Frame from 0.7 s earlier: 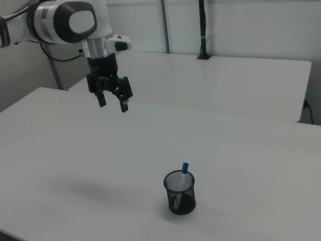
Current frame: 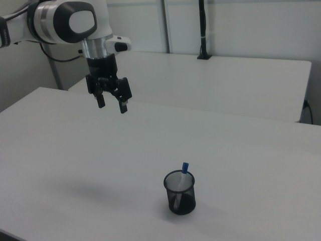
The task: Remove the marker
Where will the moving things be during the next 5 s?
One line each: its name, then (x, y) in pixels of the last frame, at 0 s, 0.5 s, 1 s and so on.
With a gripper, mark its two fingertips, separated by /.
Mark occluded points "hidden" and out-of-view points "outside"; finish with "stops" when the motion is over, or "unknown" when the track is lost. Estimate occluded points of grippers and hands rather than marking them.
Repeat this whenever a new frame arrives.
gripper: (124, 112)/(103, 107) (123, 113)/(103, 108) (144, 119)/(122, 113) (168, 143)/(146, 137) (188, 158)/(167, 152) (191, 165)/(175, 161) (189, 166)/(178, 164) (189, 169)/(180, 166) (189, 164)/(183, 162) stops

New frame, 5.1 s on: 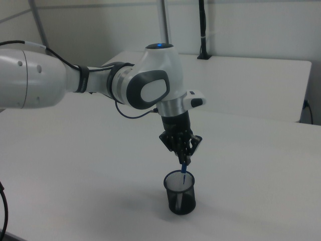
blue and white marker: (182, 186) (180, 172) (175, 157) (148, 148) (118, 159) (113, 168) (115, 173) (122, 179) (125, 182) stops
gripper: (188, 164)/(183, 163) (188, 158)/(184, 158) (184, 130)/(180, 129) (156, 124)/(151, 123) (127, 139)/(122, 138) (123, 148)/(119, 147) (123, 152)/(118, 151) (128, 148)/(115, 145) (131, 123)/(110, 118) (128, 111)/(107, 105) (130, 110)/(109, 103)

